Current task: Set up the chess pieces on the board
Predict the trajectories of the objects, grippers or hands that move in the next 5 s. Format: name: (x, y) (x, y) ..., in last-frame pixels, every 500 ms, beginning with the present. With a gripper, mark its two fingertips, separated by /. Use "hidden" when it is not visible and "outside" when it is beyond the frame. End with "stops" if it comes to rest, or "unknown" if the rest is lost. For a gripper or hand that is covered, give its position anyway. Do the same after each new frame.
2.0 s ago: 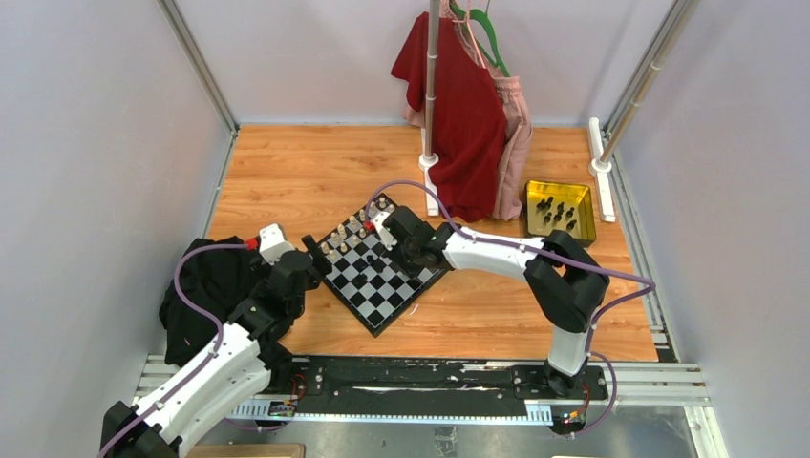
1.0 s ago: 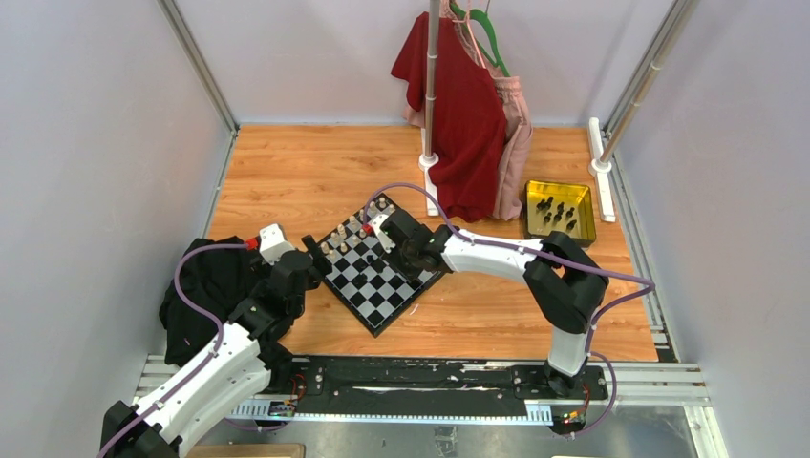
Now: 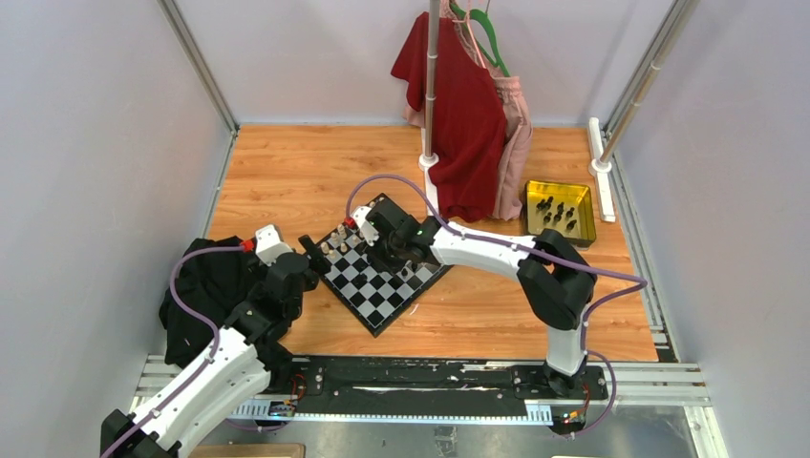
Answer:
robot's right gripper: (382, 269)/(386, 263) (378, 270)/(382, 264) (376, 269)/(380, 263) (376, 270)/(379, 266) (377, 269)/(377, 268) (382, 271)/(382, 270) (392, 277)/(393, 277) (394, 278)/(394, 278) (392, 281)/(396, 275) (383, 271)/(387, 263) (379, 269)/(383, 260)

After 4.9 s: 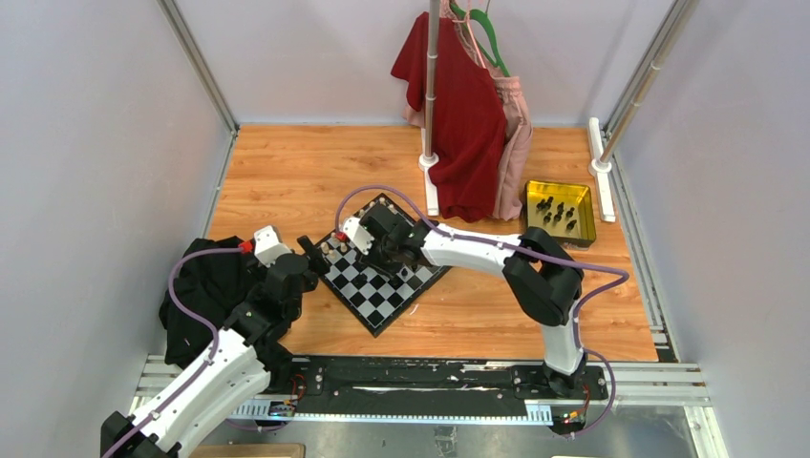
robot's right gripper: (380, 272)/(384, 264) (377, 266)/(380, 257) (371, 262)/(375, 250) (367, 261)/(370, 251) (370, 261)/(371, 259) (371, 259)/(371, 259) (377, 254)/(377, 254) (409, 253)/(409, 253) (433, 260)/(433, 260) stops

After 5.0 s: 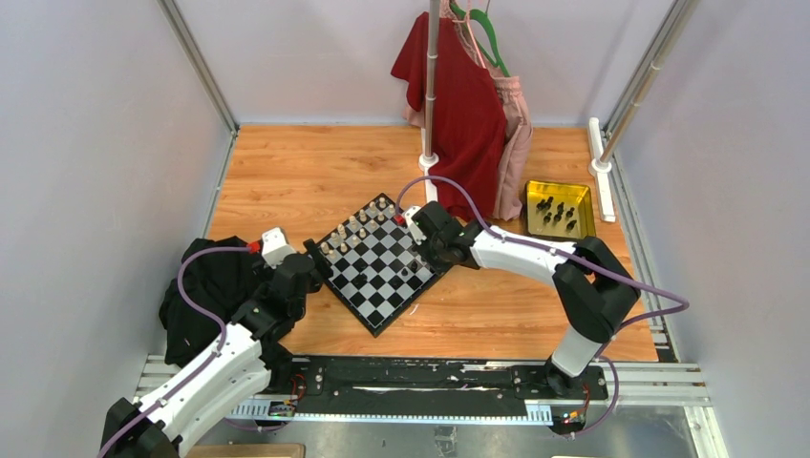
robot's right gripper: (436, 264)/(436, 264) (433, 264)/(435, 262) (434, 265)/(436, 263) (432, 265)/(438, 260) (424, 262)/(431, 255) (388, 259)/(394, 251) (368, 262)/(373, 254) (362, 263)/(367, 254) (360, 265)/(365, 257) stops

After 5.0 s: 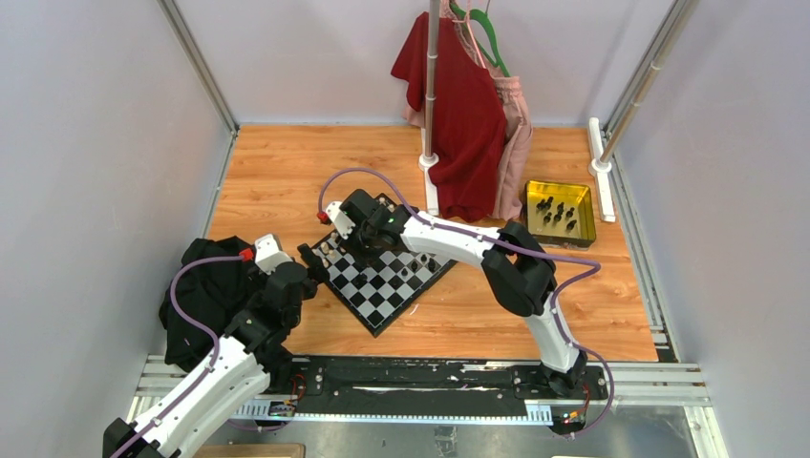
robot's right gripper: (358, 263)/(360, 259) (358, 264)/(360, 261) (359, 263)/(360, 262) (362, 264)/(363, 263) (371, 259)/(372, 258) (403, 264)/(404, 262) (419, 274)/(421, 272) (421, 267)/(422, 266) stops

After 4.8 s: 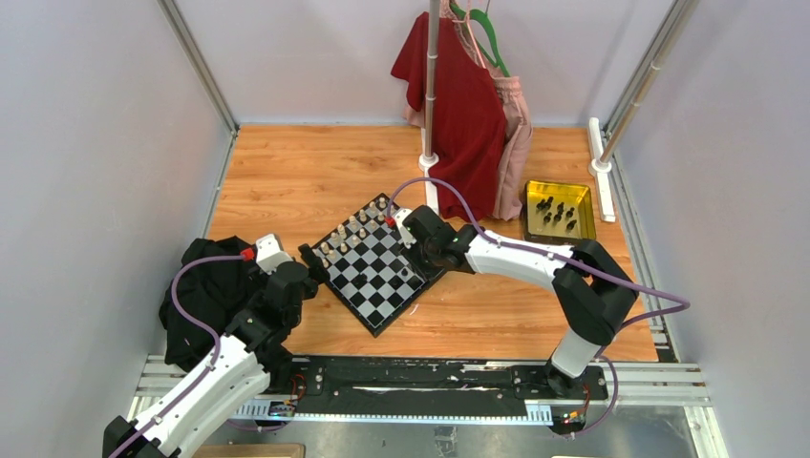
robot's right gripper: (419, 272)/(423, 267) (419, 263)/(425, 257) (393, 262)/(397, 256) (374, 273)/(378, 266) (368, 277)/(372, 270) (362, 275)/(365, 269) (361, 278)/(364, 272) (360, 274)/(360, 274) (367, 276)/(367, 276) (378, 285)/(378, 285) (381, 288)/(381, 288)

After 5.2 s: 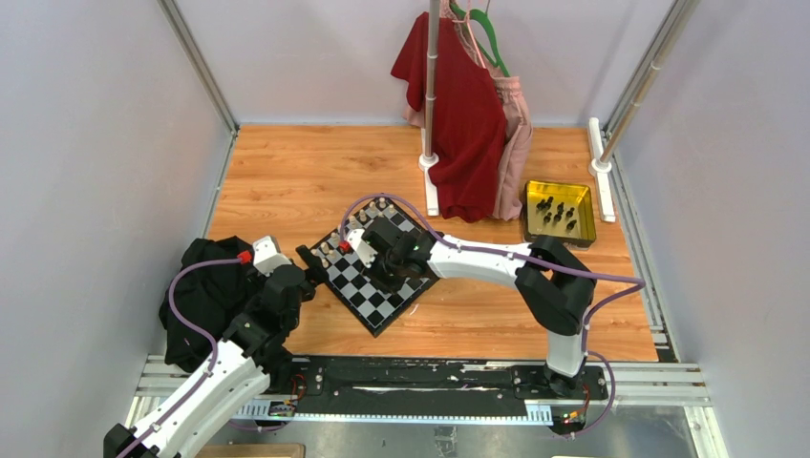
robot's right gripper: (381, 290)/(382, 286) (377, 286)/(380, 281) (360, 280)/(362, 274) (353, 281)/(356, 275) (353, 283)/(356, 278) (353, 282)/(354, 281) (358, 283)/(359, 282) (369, 291)/(369, 289) (374, 298)/(374, 297) stops

